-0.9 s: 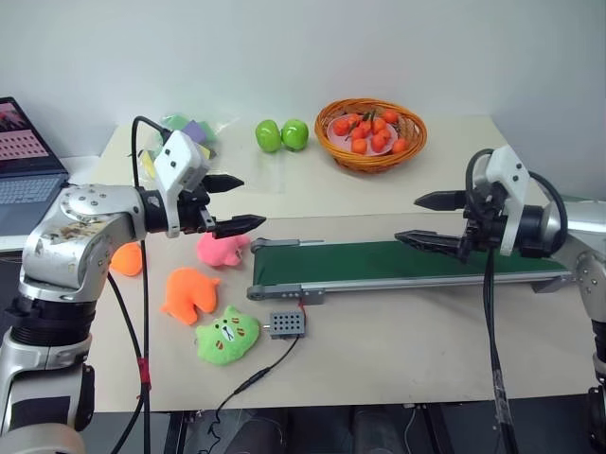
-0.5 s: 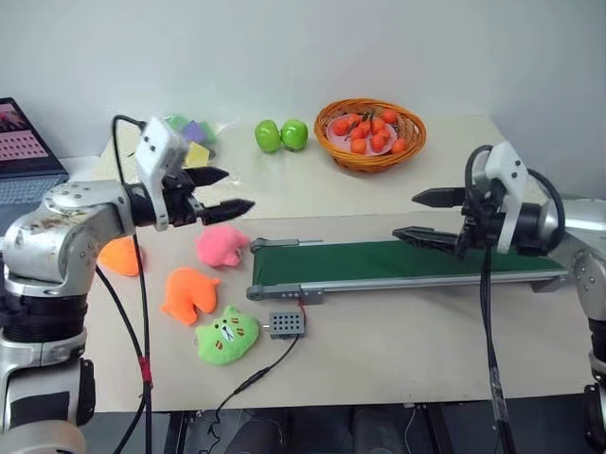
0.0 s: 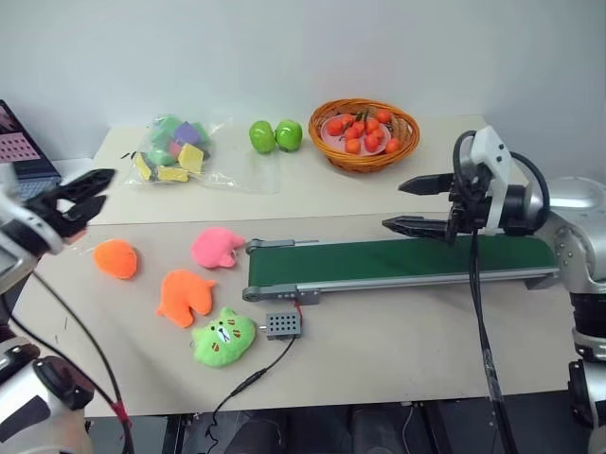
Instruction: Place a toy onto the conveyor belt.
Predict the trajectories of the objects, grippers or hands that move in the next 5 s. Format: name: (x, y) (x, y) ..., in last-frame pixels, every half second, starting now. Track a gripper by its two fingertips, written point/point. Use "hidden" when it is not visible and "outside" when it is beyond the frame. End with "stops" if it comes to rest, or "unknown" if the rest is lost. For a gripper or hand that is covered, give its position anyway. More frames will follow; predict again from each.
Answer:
orange carrot plush toy: (116, 258) (116, 258) (112, 260) (111, 261) (114, 259) (110, 249) (202, 173) (271, 193) (297, 245) (303, 259) (328, 260)
left gripper: (116, 170)/(107, 197) (58, 240)/(67, 267) (81, 253)/(91, 282) (98, 250)/(109, 280) (110, 255)/(116, 276) (109, 253)/(114, 262) (193, 183)/(194, 190) (257, 194)/(256, 202) (286, 241)/(281, 252) (284, 239)/(277, 262) (254, 220)/(257, 260)
right gripper: (398, 188)/(382, 222) (374, 191)/(365, 229) (386, 185)/(377, 224) (399, 180)/(388, 220) (407, 170)/(395, 212) (410, 168)/(398, 210) (408, 179)/(394, 218) (409, 192)/(394, 228) (413, 197)/(395, 231) (414, 197)/(396, 230) (422, 198)/(406, 233)

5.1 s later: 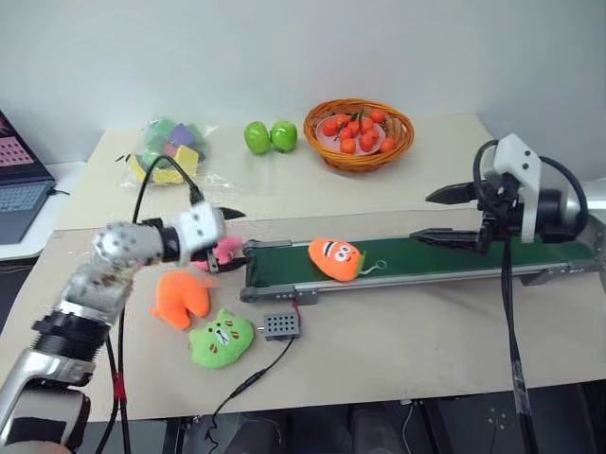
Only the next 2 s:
orange carrot plush toy: (336, 259) (390, 255) (445, 251) (500, 248) (547, 246)
left gripper: (245, 215)/(251, 259) (257, 186)/(274, 226) (257, 176)/(273, 216) (257, 162)/(277, 201) (259, 156)/(280, 194)
right gripper: (425, 199)/(409, 235) (436, 185)/(418, 223) (437, 183)/(419, 219) (432, 184)/(414, 220) (429, 184)/(411, 219)

